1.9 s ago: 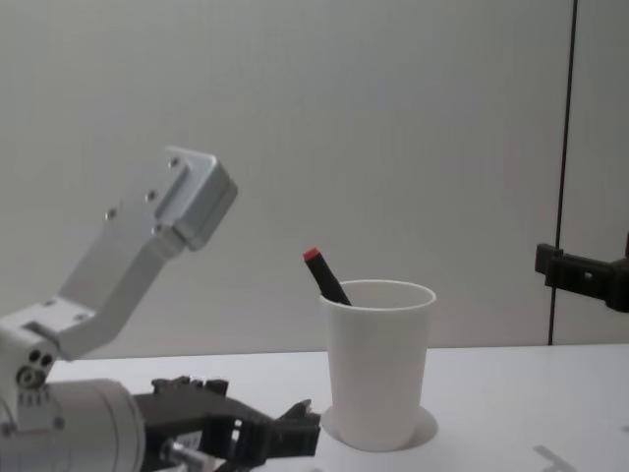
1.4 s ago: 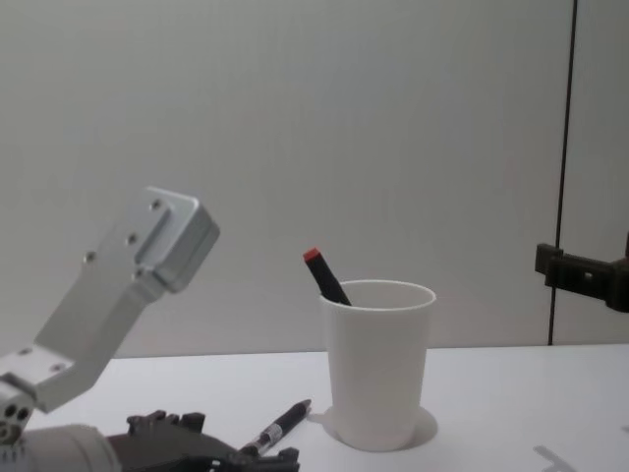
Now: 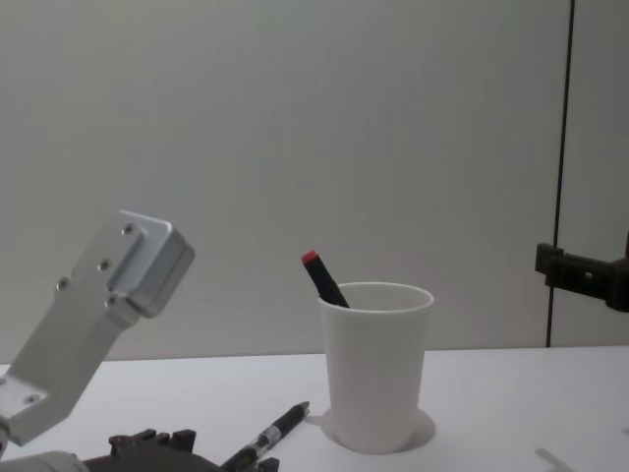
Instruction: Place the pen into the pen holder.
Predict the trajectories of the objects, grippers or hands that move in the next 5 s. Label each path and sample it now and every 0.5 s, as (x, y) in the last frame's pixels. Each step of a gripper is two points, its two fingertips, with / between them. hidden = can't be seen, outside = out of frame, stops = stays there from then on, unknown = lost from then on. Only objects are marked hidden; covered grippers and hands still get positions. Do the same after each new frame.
black ballpoint pen: (261, 442) (261, 442) (261, 442) (261, 442) (261, 442) (261, 442) (259, 443) (255, 441) (254, 441) (257, 419) (230, 380)
left gripper: (188, 435)/(273, 464) (191, 437)/(268, 462) (195, 439)/(264, 461) (199, 440)/(259, 459) (203, 442)/(255, 458) (207, 444)/(250, 456) (210, 446)/(246, 455) (213, 447)/(243, 454) (213, 447)/(242, 453) (218, 422)/(245, 429) (193, 383)/(220, 390)

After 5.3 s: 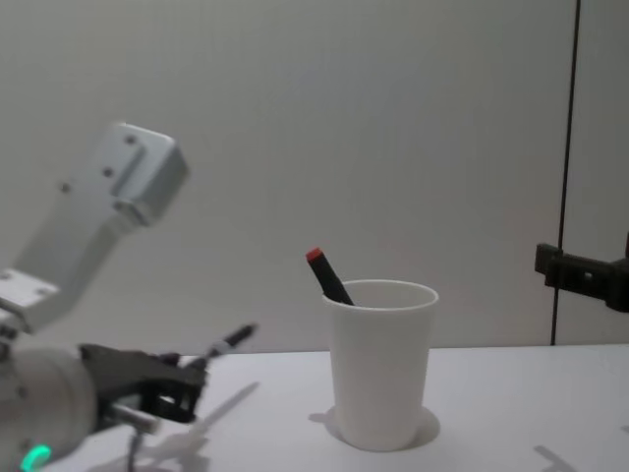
black ballpoint pen: (209, 355) (139, 275) (193, 188) (247, 102) (285, 59) (312, 47) (328, 41) (329, 44) stops
left gripper: (174, 358)/(200, 365) (98, 282)/(128, 287) (152, 198)/(181, 203) (206, 114)/(234, 119) (244, 75)/(272, 80) (272, 65)/(298, 70) (288, 61)/(314, 66) (287, 65)/(314, 70) stops
right gripper: (539, 258)/(548, 275) (539, 258)/(548, 275) (509, 233)/(521, 250) (480, 209)/(494, 224) (470, 190)/(497, 213) (473, 173)/(519, 213) (475, 156)/(530, 210) (474, 136)/(523, 200) (469, 119)/(511, 194) (442, 86)/(466, 180) (404, 20)/(411, 122)

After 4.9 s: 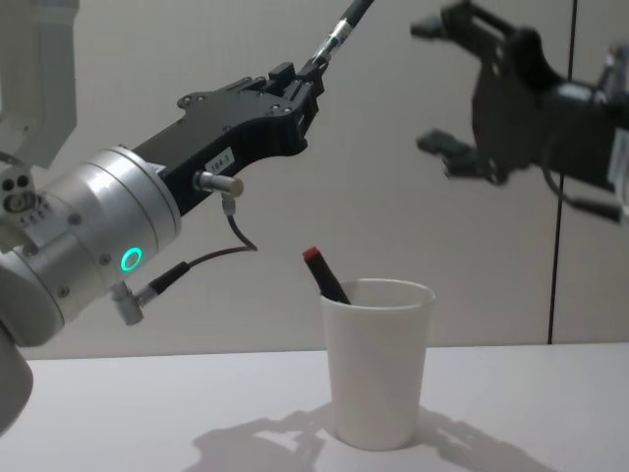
right gripper: (415, 29)/(422, 142) (379, 0)/(387, 72) (364, 0)/(380, 55) (345, 0)/(370, 59) (328, 0)/(357, 65) (315, 0)/(348, 71) (311, 0)/(349, 76) (311, 0)/(350, 76) (315, 7)/(346, 65) (323, 20)/(340, 48) (326, 24)/(339, 44)

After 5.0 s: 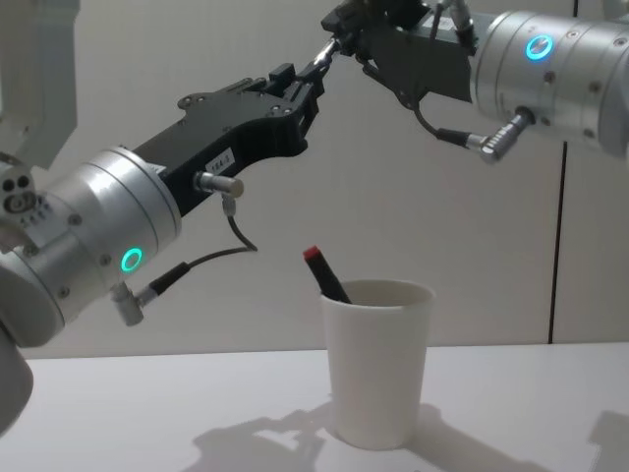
black ballpoint pen: (331, 47) (332, 47) (337, 44) (359, 28) (381, 13) (391, 26) (357, 132) (339, 165) (342, 184) (348, 269) (351, 313)
left gripper: (287, 69)/(314, 73) (279, 68)/(325, 72) (268, 65)/(331, 70) (247, 58)/(322, 66) (225, 50)/(313, 62) (198, 38)/(296, 54) (160, 12)/(259, 35) (146, 2)/(245, 26) (143, 0)/(241, 23) (142, 0)/(240, 23) (145, 7)/(243, 30)
right gripper: (326, 24)/(339, 44) (326, 24)/(339, 44) (331, 22)/(343, 41) (353, 14)/(364, 27) (376, 6)/(385, 12) (384, 18)/(394, 21) (341, 101)/(355, 110) (321, 136)/(335, 141) (323, 131)/(340, 132) (329, 149)/(352, 147) (353, 145)/(384, 142)

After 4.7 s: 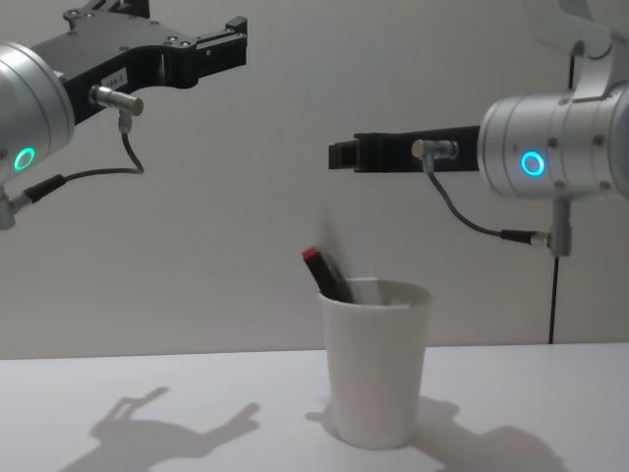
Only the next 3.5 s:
black ballpoint pen: (350, 303) (351, 320) (353, 337) (354, 354) stops
left gripper: (142, 0)/(240, 23) (147, 11)/(245, 35) (152, 23)/(250, 48) (157, 34)/(255, 61) (197, 139)/(292, 167) (220, 202)/(313, 231) stops
right gripper: (331, 156)/(357, 153) (368, 137)/(403, 135) (404, 118)/(449, 117) (440, 99)/(495, 98) (463, 139)/(487, 144) (486, 178)/(492, 188) (510, 215)/(518, 228) (534, 251)/(543, 268)

